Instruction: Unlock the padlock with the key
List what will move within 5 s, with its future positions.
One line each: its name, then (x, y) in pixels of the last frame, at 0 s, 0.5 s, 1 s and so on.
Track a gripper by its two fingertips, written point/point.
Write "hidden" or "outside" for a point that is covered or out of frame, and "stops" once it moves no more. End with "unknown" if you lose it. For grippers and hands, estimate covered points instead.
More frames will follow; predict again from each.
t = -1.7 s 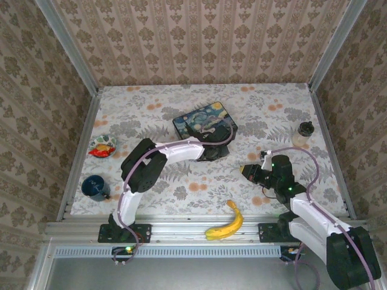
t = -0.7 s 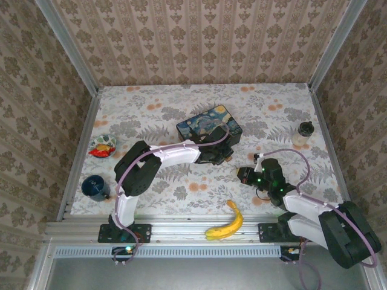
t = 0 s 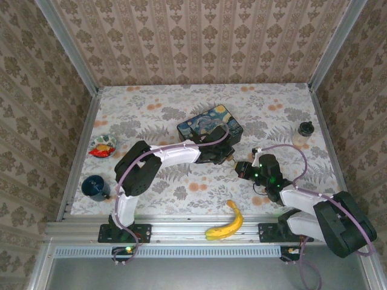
robot's left gripper: (227, 156)/(231, 153) (229, 155)/(232, 152) (229, 155)/(233, 151) (229, 154)/(233, 151) (230, 153)/(234, 150) (230, 153)/(233, 149) (229, 153)/(233, 150) (229, 153)/(233, 150) (227, 155)/(235, 148) (224, 152)/(230, 145) (228, 149)/(231, 145)
robot's right gripper: (235, 165)/(236, 165) (235, 164)/(235, 164) (235, 163)/(235, 163) (234, 161)/(234, 161) (233, 158)/(233, 158) (232, 156)/(237, 158) (235, 156)/(240, 157) (234, 158)/(237, 159) (231, 156)/(232, 157) (232, 155)/(232, 155) (231, 153)/(231, 153)

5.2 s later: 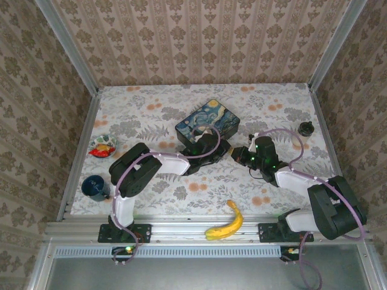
robot's left gripper: (227, 147)/(229, 145) (227, 147)/(229, 145) (225, 150)/(226, 149) (224, 153)/(226, 152) (224, 153)/(225, 152) (223, 152)/(224, 151) (222, 151)/(223, 150) (221, 150)/(222, 149) (221, 150)/(222, 149) (221, 150)/(223, 148) (219, 158)/(225, 150)
robot's right gripper: (231, 153)/(231, 153) (231, 152)/(233, 153) (240, 158)/(242, 158) (228, 160)/(231, 159) (226, 159)/(229, 158) (225, 157)/(228, 156) (226, 154)/(226, 154) (223, 155)/(223, 155) (224, 154)/(224, 154) (225, 153)/(225, 153) (227, 152)/(227, 152)

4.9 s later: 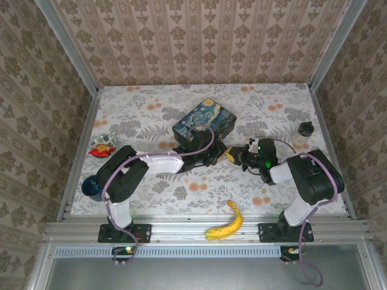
brass padlock: (223, 147) (225, 147) (226, 147) (226, 147) (226, 147) (225, 146) (225, 145) (225, 143) (225, 142) (226, 139) (227, 136)
robot's left gripper: (222, 154)/(226, 149) (203, 152)/(211, 146) (196, 136)/(215, 137) (175, 136)/(197, 135) (163, 132)/(185, 132) (166, 131)/(187, 130) (170, 130)/(190, 129) (171, 128)/(192, 128) (175, 124)/(196, 127) stops
robot's right gripper: (226, 152)/(226, 152) (228, 153)/(228, 153) (230, 152)/(231, 154) (235, 149)/(241, 152) (227, 154)/(241, 154) (227, 153)/(241, 152) (223, 152)/(236, 150) (223, 151)/(233, 150) (226, 148)/(226, 148) (227, 146)/(227, 146) (228, 143)/(228, 143)

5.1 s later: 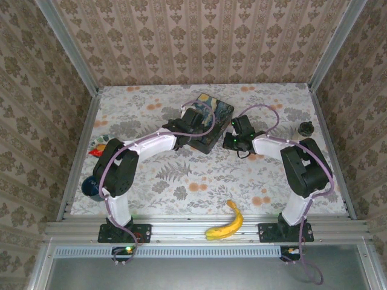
Starry Night painted box: (207, 123) (207, 121) (204, 121) (200, 119) (195, 115) (195, 115) (196, 117) (200, 123) (201, 129) stops
brass padlock: (227, 136) (227, 131) (231, 130) (238, 135) (246, 153) stops
robot's left gripper: (176, 125)/(196, 128) (176, 125)/(197, 128) (177, 126)/(197, 128) (176, 122)/(186, 123) (168, 116)/(186, 120) (154, 121)/(174, 116) (162, 122)/(179, 117) (173, 121)/(186, 117) (136, 127)/(158, 123) (115, 141)/(137, 139) (103, 137)/(126, 134)
robot's right gripper: (227, 142)/(227, 143) (227, 136)/(227, 136) (230, 126)/(230, 127) (238, 137)/(238, 137) (242, 153)/(249, 154) (230, 104)/(246, 107) (212, 99)/(221, 101) (221, 121)/(227, 123) (240, 126)/(260, 130) (273, 136)/(294, 141) (266, 133)/(287, 136)

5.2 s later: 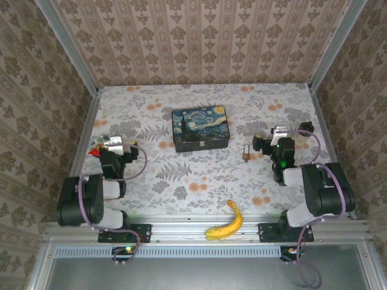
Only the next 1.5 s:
robot's left gripper: (110, 143)/(131, 141) (118, 133)/(139, 134) stops

